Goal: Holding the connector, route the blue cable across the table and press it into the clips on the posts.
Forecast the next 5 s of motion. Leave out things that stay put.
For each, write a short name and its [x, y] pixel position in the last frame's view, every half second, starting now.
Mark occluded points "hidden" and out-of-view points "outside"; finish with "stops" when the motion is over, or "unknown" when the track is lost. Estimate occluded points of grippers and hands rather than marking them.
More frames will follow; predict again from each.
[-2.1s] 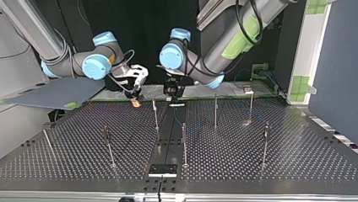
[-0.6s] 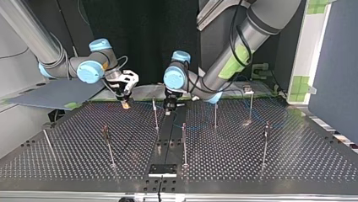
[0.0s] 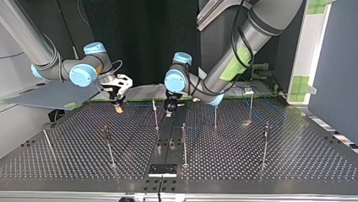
blue cable with connector: [211, 111] [211, 111] [210, 111] [209, 111] [207, 110] [207, 110] [207, 110] [207, 110] [206, 111] [202, 112] [198, 113]
robot's left gripper: [169, 114] [168, 110] [162, 96] [144, 90] [143, 90] [142, 93] [138, 101] [137, 102] [136, 102] [140, 103] [132, 109]
robot's right gripper: [123, 106] [122, 106] [119, 104] [115, 104] [111, 103] [111, 104] [112, 104] [111, 104] [111, 104] [106, 111] [103, 116]

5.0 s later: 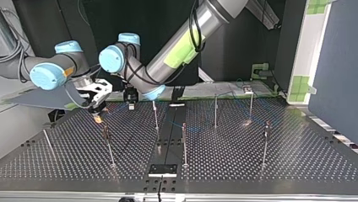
blue cable with connector: [198, 113] [194, 114] [191, 115] [190, 115] [188, 115] [187, 114] [186, 115] stops
robot's left gripper: [132, 109] [132, 114] [132, 119] [126, 128] [123, 120] [124, 123] [127, 138] [131, 144] [129, 140] [129, 135] [121, 128]
robot's right gripper: [103, 116] [95, 121] [90, 127] [88, 131] [84, 131] [84, 129] [81, 132] [77, 133] stops

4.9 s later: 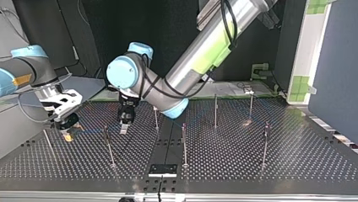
robot's left gripper: [123, 128] [116, 125] [131, 126] [133, 119] [140, 106] [151, 91] [162, 79] [170, 69] [179, 58] [188, 47] [195, 38]

